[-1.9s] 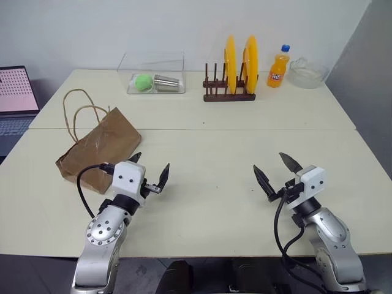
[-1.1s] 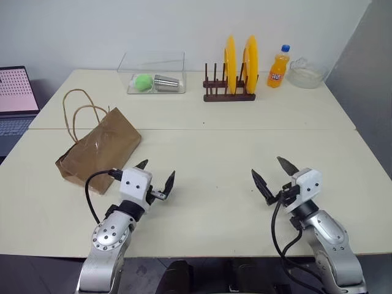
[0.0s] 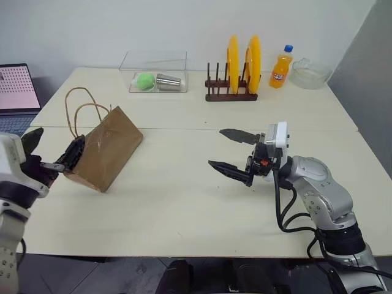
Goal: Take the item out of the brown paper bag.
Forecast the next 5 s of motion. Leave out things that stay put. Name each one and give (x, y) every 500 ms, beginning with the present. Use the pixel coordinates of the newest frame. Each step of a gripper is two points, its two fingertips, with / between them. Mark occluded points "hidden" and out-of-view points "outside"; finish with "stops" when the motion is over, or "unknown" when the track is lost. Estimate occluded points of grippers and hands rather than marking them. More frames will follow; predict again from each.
brown paper bag: (99, 149) (99, 149) (97, 148) (108, 136) (119, 124) (159, 121) (197, 121) (207, 125) (207, 128) stops
left gripper: (43, 128)/(84, 135) (52, 102)/(85, 113) (67, 93)/(96, 107) (90, 75)/(108, 85) (113, 58)/(120, 63) (164, 55)/(166, 58) (212, 59)/(214, 62) (220, 67)/(222, 69) (215, 72)/(218, 79) (201, 74)/(207, 94) (178, 83)/(187, 104)
right gripper: (208, 161)/(219, 131) (203, 165)/(213, 130) (202, 164)/(213, 128) (207, 165)/(218, 130) (212, 167)/(223, 133) (223, 168)/(237, 138) (232, 173)/(250, 146) (236, 177)/(255, 153) (237, 178)/(257, 154) (234, 177)/(255, 151) (231, 174)/(250, 149)

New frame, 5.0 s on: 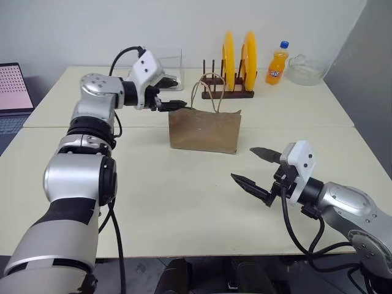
brown paper bag: (205, 129) (205, 129) (205, 129) (203, 132) (201, 136) (199, 143) (197, 162) (201, 165) stops
left gripper: (178, 83)/(187, 104) (156, 145)/(174, 160) (146, 145)/(168, 160) (152, 153)/(173, 170) (158, 162)/(177, 181) (161, 173)/(178, 195) (160, 182)/(175, 208) (161, 175)/(169, 209) (196, 176)/(188, 208) (204, 187)/(190, 216) (199, 203)/(192, 214)
right gripper: (231, 174)/(250, 149) (248, 116)/(265, 99) (243, 91)/(246, 87) (236, 109)/(238, 106) (229, 127)/(230, 124) (224, 146)/(225, 144) (223, 153)/(224, 151) (231, 186)/(230, 175) (228, 209)/(232, 189) (233, 213)/(239, 193) (235, 214)/(240, 193)

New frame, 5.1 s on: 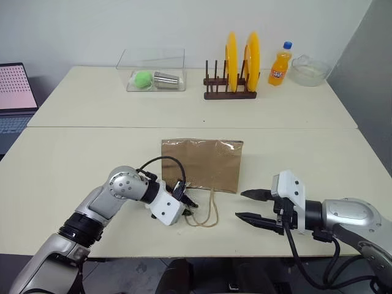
brown paper bag: (201, 165) (202, 163) (202, 157) (202, 156) (202, 154) (206, 152) (205, 147) stops
left gripper: (198, 206)/(192, 214) (206, 183)/(206, 185) (210, 167)/(209, 170) (211, 167)/(210, 169) (211, 161)/(210, 164) (214, 123)/(214, 125) (210, 101)/(210, 104) (211, 102)/(211, 105) (212, 106)/(213, 109) (212, 104)/(213, 107) (212, 101)/(212, 104)
right gripper: (235, 214)/(241, 194) (240, 230)/(242, 206) (216, 221)/(214, 200) (200, 216)/(197, 197) (200, 209)/(200, 206) (202, 209)/(202, 207) (203, 211)/(202, 204) (213, 202)/(213, 186) (190, 168)/(193, 152) (173, 159)/(178, 143) (180, 156)/(183, 141)

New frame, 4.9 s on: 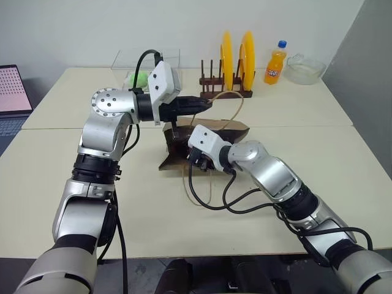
brown paper bag: (203, 145) (204, 147) (204, 148) (201, 149) (198, 148) (194, 147) (193, 147) (195, 140) stops
cola bottle with red label: (202, 151) (202, 151) (202, 151) (199, 151) (195, 150) (191, 149) (204, 137) (213, 129) (243, 123) (292, 124) (285, 136)
left gripper: (212, 102)/(213, 105) (211, 100)/(212, 103) (211, 98)/(212, 101) (209, 97)/(211, 100) (208, 96)/(209, 99) (206, 96)/(207, 99) (207, 92)/(208, 95) stops
right gripper: (179, 156)/(183, 141) (185, 158)/(187, 141) (191, 159)/(192, 142) (193, 159)/(194, 142) (194, 159)/(195, 141) (195, 159)/(195, 140) (211, 147)/(207, 127) (223, 138)/(216, 118) (248, 135)/(250, 114) (289, 137)/(299, 117) (284, 148)/(292, 130)

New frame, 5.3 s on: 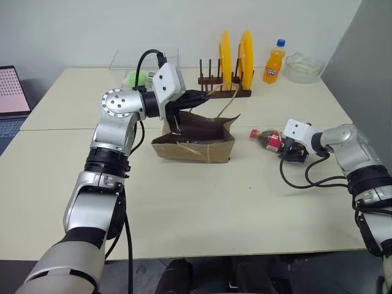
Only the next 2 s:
left gripper: (209, 94)/(209, 97) (207, 94)/(208, 97) (201, 92)/(203, 100) (176, 81)/(187, 99) (135, 65)/(158, 88)
right gripper: (281, 155)/(288, 137) (266, 154)/(277, 127) (240, 153)/(258, 123) (231, 154)/(255, 130) (238, 153)/(263, 129)

